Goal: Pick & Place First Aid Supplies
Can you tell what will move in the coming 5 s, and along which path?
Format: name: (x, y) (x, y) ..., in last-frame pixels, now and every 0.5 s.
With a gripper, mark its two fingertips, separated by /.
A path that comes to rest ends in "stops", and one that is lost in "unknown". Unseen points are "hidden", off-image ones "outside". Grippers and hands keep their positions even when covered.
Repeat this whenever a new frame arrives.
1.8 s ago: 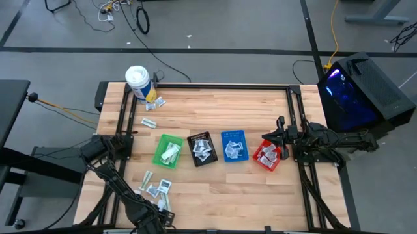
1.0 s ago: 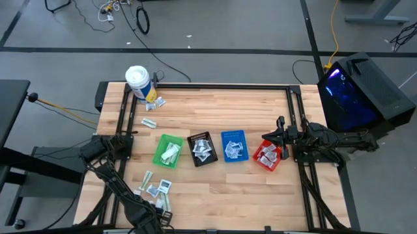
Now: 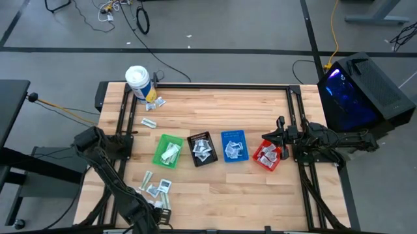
white wrapped bandage strip: (158, 207) hidden hidden hidden (165, 154) (164, 154) (166, 154) (167, 154) (168, 154) hidden (171, 152)
robot's left gripper: (157, 218)/(151, 217) (172, 204)/(166, 204) (183, 180)/(177, 182) (181, 156)/(178, 161) (178, 145)/(178, 151) (170, 146)/(172, 150) (169, 148)/(173, 152) (169, 146)/(173, 149) (168, 143)/(175, 151) (164, 149)/(167, 161) (161, 166)/(156, 178)

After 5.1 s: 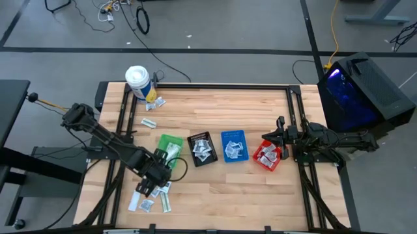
white square packet with dark label: (165, 186) (165, 186) hidden hidden hidden hidden hidden hidden hidden hidden (182, 172)
robot's left gripper: (162, 169)/(155, 182) (166, 173)/(159, 190) (170, 181)/(162, 198) (168, 179)/(161, 195) (167, 177)/(161, 193) (169, 177)/(162, 193) (168, 179)/(163, 192) (167, 181)/(163, 190) (166, 181)/(163, 191) (170, 180)/(165, 190) (183, 165)/(181, 175)

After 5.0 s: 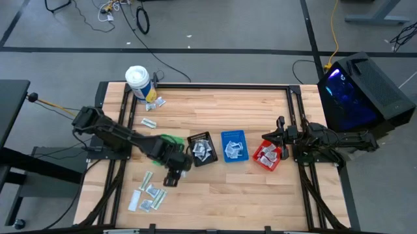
white square packet with dark label: (182, 172) (191, 163) (200, 153) (206, 147) (206, 147) (205, 150) stops
robot's left gripper: (182, 166)/(180, 176) (195, 150)/(195, 159) (203, 139)/(205, 148) (202, 141)/(205, 150) (202, 142)/(204, 150) (201, 142)/(204, 153) (197, 141)/(200, 155) (181, 152)/(180, 168) (163, 166)/(170, 181) (156, 178)/(164, 193) (157, 186)/(164, 199)

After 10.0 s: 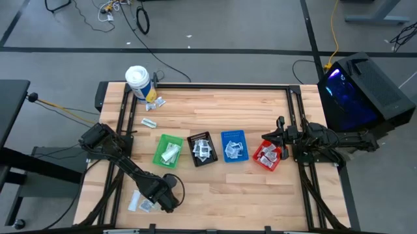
pale green wrapped bandage strip: (158, 199) (162, 197) (168, 190) (168, 176) (168, 163) (168, 155) stops
robot's left gripper: (162, 194)/(165, 198) (164, 194)/(168, 199) (182, 185)/(184, 191) (182, 165)/(185, 171) (176, 153)/(179, 158) (166, 146)/(171, 150) (166, 146)/(171, 149) (164, 143)/(173, 150) (158, 132)/(168, 139) (150, 128)/(160, 135) (146, 144)/(154, 154)

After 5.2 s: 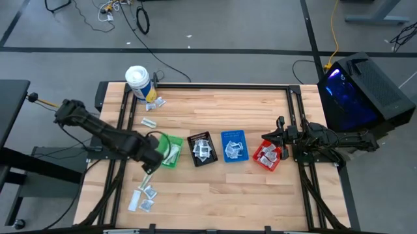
robot's left gripper: (141, 152)/(149, 162) (133, 162)/(142, 172) (136, 171)/(148, 181) (138, 174)/(150, 182) (139, 177)/(152, 185) (142, 177)/(155, 183) (144, 178)/(152, 182) stops

